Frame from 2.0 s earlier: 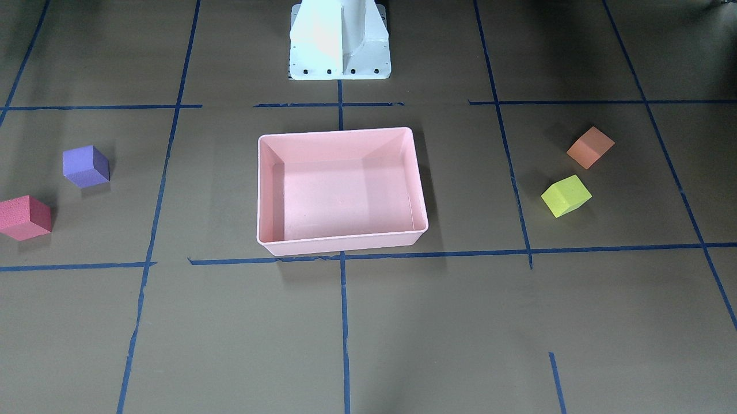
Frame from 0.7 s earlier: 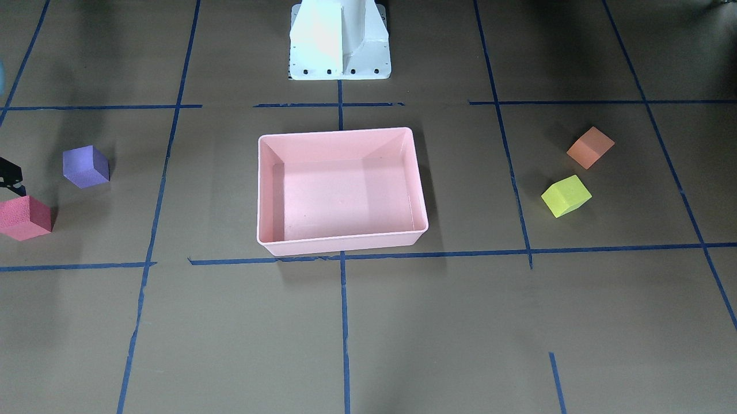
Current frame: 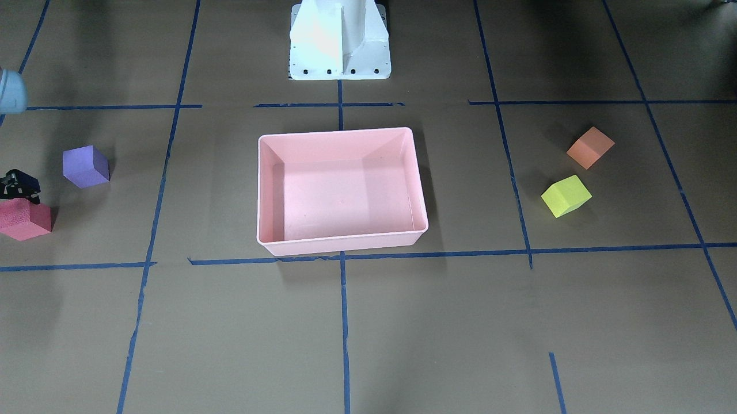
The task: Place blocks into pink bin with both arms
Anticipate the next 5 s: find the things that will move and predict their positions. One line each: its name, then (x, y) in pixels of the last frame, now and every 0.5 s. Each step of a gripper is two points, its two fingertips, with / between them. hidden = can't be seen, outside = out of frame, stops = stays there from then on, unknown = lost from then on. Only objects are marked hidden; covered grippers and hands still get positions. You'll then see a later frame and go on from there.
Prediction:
pink-red block: (24, 217) (30, 221) (91, 213) (183, 198) (273, 187) (357, 185) (392, 184) stops
robot's left gripper: outside outside outside outside outside outside (720, 138)/(680, 138) (638, 164)/(606, 178) (598, 185)/(566, 201) (582, 186)/(551, 201) (573, 188)/(549, 199)
robot's right gripper: (36, 200)/outside (45, 208)/(8, 220) (63, 217)/(32, 228) (167, 213)/(137, 220) (301, 167)/(271, 167) (359, 141)/(316, 138) (334, 154)/(286, 155) (239, 191)/(186, 201) (141, 211)/(82, 229) (130, 212)/(71, 231) (128, 212)/(70, 230)

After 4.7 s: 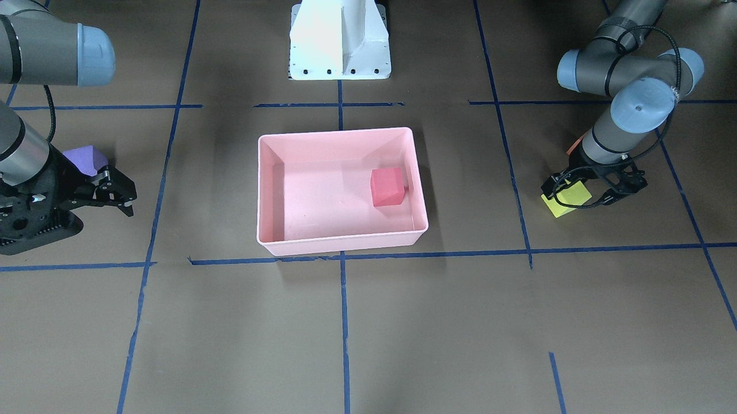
yellow block: (567, 195) (553, 206) (540, 216) (487, 215) (410, 209) (333, 202) (327, 202) stops
purple block: (86, 166) (86, 166) (86, 166) (86, 166) (86, 166) (86, 166) (86, 166) (86, 166) (91, 166) (114, 166) (144, 165)
robot's left gripper: (578, 185)/(547, 200) (572, 191)/(552, 200) (553, 208)/(533, 215) (491, 207)/(467, 214) (397, 182)/(372, 187) (380, 163)/(337, 168) (380, 161)/(337, 166) (382, 162)/(339, 167) (384, 162)/(341, 167) (411, 155)/(367, 156) (491, 153)/(445, 146)
robot's right gripper: (128, 212)/(70, 230) (128, 211)/(70, 230) (112, 202)/(55, 221) (58, 183)/(4, 204) (26, 159)/outside (40, 146)/outside (93, 150)/(49, 163) (103, 155)/(61, 167) (106, 158)/(67, 169) (115, 154)/(89, 163) (163, 160)/(134, 167)

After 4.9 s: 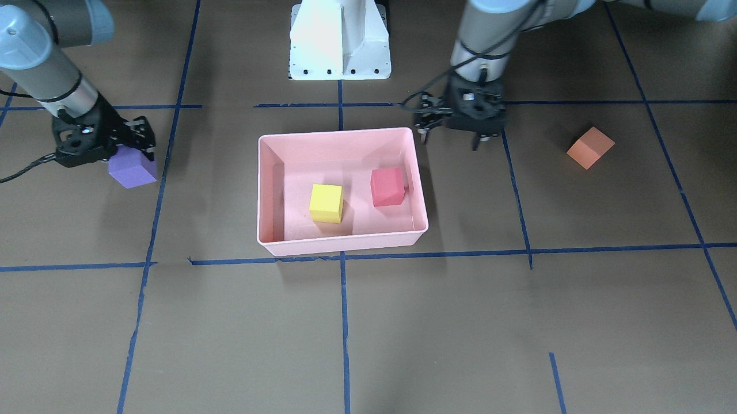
purple block: (132, 166) (195, 165) (258, 164) (303, 164) stops
orange block: (591, 147) (591, 147) (591, 147) (591, 147) (591, 147) (591, 147) (591, 147) (589, 147) (586, 147) (581, 146) (575, 145)
robot's left gripper: (473, 153)/(428, 147) (581, 154)/(533, 141) (634, 134)/(588, 119) (641, 129)/(598, 114) (632, 157)/(594, 137) (607, 157)/(574, 135) (603, 155)/(572, 133) (606, 156)/(574, 134) (605, 157)/(573, 136) (598, 158)/(570, 139) (584, 154)/(564, 140)
robot's right gripper: (152, 158)/(124, 166) (228, 151)/(197, 155) (306, 132)/(276, 130) (321, 125)/(278, 121) (306, 117)/(262, 115) (300, 118)/(256, 117) (299, 119)/(255, 117) (297, 120)/(253, 118) (295, 121)/(251, 119) (294, 122)/(250, 119) (290, 120)/(244, 120)

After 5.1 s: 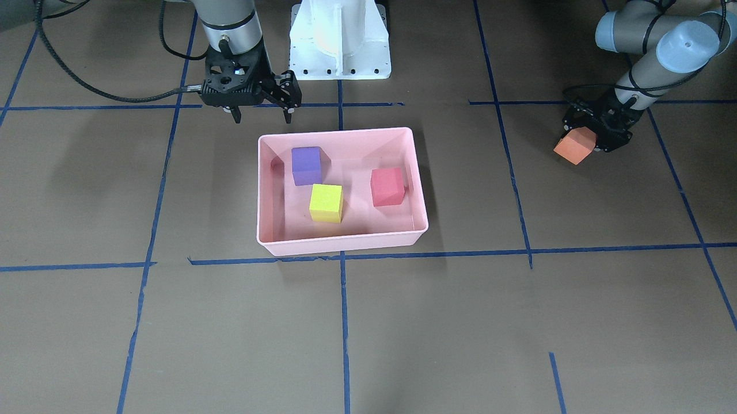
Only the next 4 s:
orange block: (575, 145) (502, 148) (430, 150) (358, 153) (343, 165) stops
robot's left gripper: (583, 155)/(562, 141) (556, 178)/(531, 166) (469, 170)/(439, 163) (388, 145)/(348, 140) (433, 144)/(389, 134) (554, 170)/(509, 156) (724, 151)/(673, 142) outside outside
robot's right gripper: (287, 121)/(241, 121) (240, 135)/(189, 141) (126, 147)/(70, 163) (18, 134)/outside outside outside outside stops

